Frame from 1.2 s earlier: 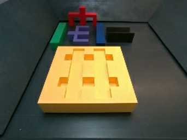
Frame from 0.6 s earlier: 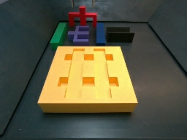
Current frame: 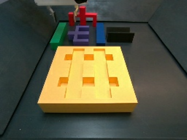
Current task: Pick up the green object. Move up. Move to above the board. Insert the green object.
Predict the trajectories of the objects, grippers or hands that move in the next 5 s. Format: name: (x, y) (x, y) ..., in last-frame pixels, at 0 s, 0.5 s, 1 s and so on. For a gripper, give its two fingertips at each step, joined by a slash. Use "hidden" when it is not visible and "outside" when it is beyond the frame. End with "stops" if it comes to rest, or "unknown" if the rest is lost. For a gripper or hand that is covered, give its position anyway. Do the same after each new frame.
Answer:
green rectangular bar: (59, 35) (59, 35) (59, 35) (59, 35) (59, 35) (59, 35) (59, 35) (57, 35) (58, 34) (58, 30) (58, 27)
robot gripper: (56, 23)/(75, 22) (51, 27)/(71, 27) (49, 32)/(69, 31) (48, 33)/(67, 33) (48, 35)/(67, 35) (49, 35)/(67, 36) (49, 35)/(66, 36) (53, 35)/(62, 35) (54, 33)/(63, 34) (54, 30)/(63, 30) (53, 26)/(63, 26)

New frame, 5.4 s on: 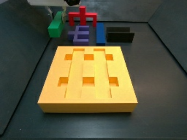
green rectangular bar: (57, 24) hidden hidden hidden hidden (79, 2) (77, 24) (75, 42) (74, 57) (73, 67) (73, 70)
robot gripper: (53, 23)/(63, 23) outside outside outside outside outside (70, 30)/(90, 31) (69, 38)/(88, 39) (67, 52)/(84, 54) (66, 62)/(82, 63) (66, 64)/(82, 65)

